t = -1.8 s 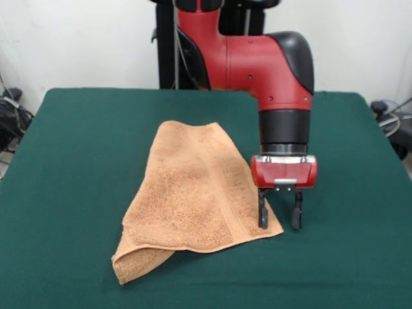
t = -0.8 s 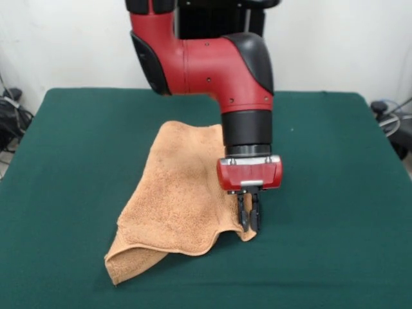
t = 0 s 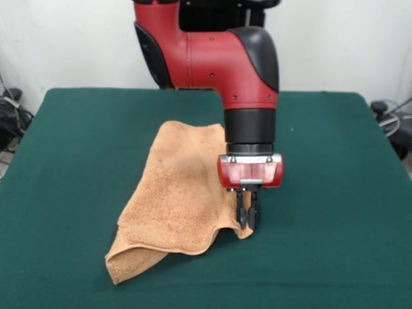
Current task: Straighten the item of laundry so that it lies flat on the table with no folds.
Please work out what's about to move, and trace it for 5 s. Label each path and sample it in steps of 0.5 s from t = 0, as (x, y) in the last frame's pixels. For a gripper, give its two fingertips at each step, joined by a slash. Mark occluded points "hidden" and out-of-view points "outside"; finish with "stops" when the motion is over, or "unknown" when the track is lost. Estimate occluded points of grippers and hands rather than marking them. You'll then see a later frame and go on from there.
orange towel: (183, 197) (187, 195) (183, 195) (179, 195) (178, 194) (177, 196) (173, 200) (180, 195) (194, 202) (200, 209) (200, 209)
gripper: (250, 227)/(250, 227) (263, 209)/(263, 209) (253, 191)/(253, 191) (243, 183)/(243, 183) (245, 172)/(245, 172) (251, 164)/(251, 164) (249, 149)/(249, 149) (253, 105)/(253, 105) (256, 83)/(256, 83) (258, 71)/(258, 71) (279, 73)/(279, 73)

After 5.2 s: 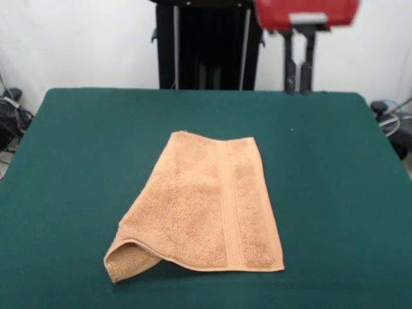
gripper: (299, 89)/(299, 89) (338, 152)/(338, 152) (316, 180)/(316, 180) (298, 183)/(298, 183) (297, 185)/(297, 185) (283, 195)/(283, 195) (253, 199)/(253, 199) (261, 197)/(261, 197) (285, 210)/(285, 210) (274, 220)/(274, 220) (270, 208)/(270, 208)

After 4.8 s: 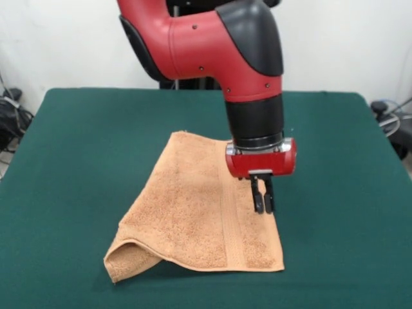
gripper: (269, 212)/(269, 212) (275, 208)/(275, 208) (286, 211)/(286, 211) (284, 193)/(284, 193) (276, 154)/(276, 154) (266, 167)/(266, 167) (265, 176)/(265, 176) (272, 176)/(272, 176) (279, 177)/(279, 177) (268, 185)/(268, 185) (254, 194)/(254, 194)

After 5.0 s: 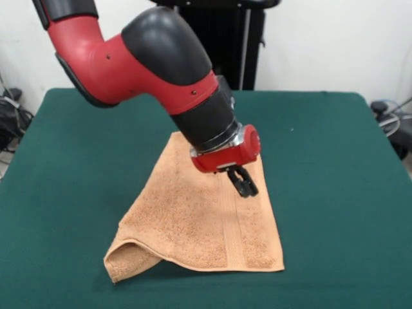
orange towel: (200, 209) (200, 209) (202, 210) (207, 213) (222, 218) (243, 225) stops
gripper: (254, 194)/(254, 194) (249, 198)/(249, 198) (257, 201)/(257, 201) (261, 204)/(261, 204) (288, 217)/(288, 217) (341, 218)/(341, 218) (360, 197)/(360, 197) (339, 179)/(339, 179) (303, 163)/(303, 163) (301, 163)/(301, 163) (304, 171)/(304, 171)

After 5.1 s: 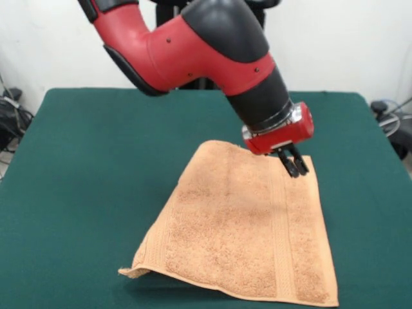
orange towel: (243, 225) (243, 225) (243, 225) (243, 225) (243, 225) (244, 226) (251, 227) (262, 227) stops
gripper: (305, 173)/(305, 173) (309, 178)/(309, 178) (314, 177)/(314, 177) (314, 181)/(314, 181) (313, 186)/(313, 186) (318, 188)/(318, 188) (336, 195)/(336, 195) (348, 199)/(348, 199) (349, 200)/(349, 200) (355, 190)/(355, 190) (345, 180)/(345, 180)

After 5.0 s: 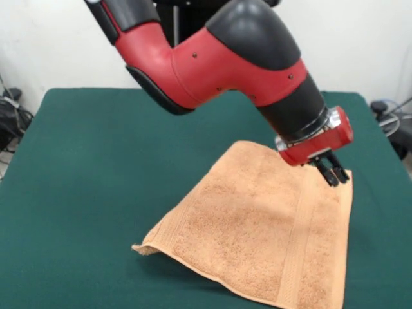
orange towel: (262, 227) (262, 227) (262, 227) (261, 229) (259, 232) (257, 236) (255, 238) stops
gripper: (345, 180)/(345, 180) (342, 183)/(342, 183) (330, 207)/(330, 207) (291, 234)/(291, 234) (292, 239)/(292, 239) (287, 247)/(287, 247) (273, 247)/(273, 247) (231, 244)/(231, 244) (230, 225)/(230, 225) (259, 224)/(259, 224) (259, 227)/(259, 227)

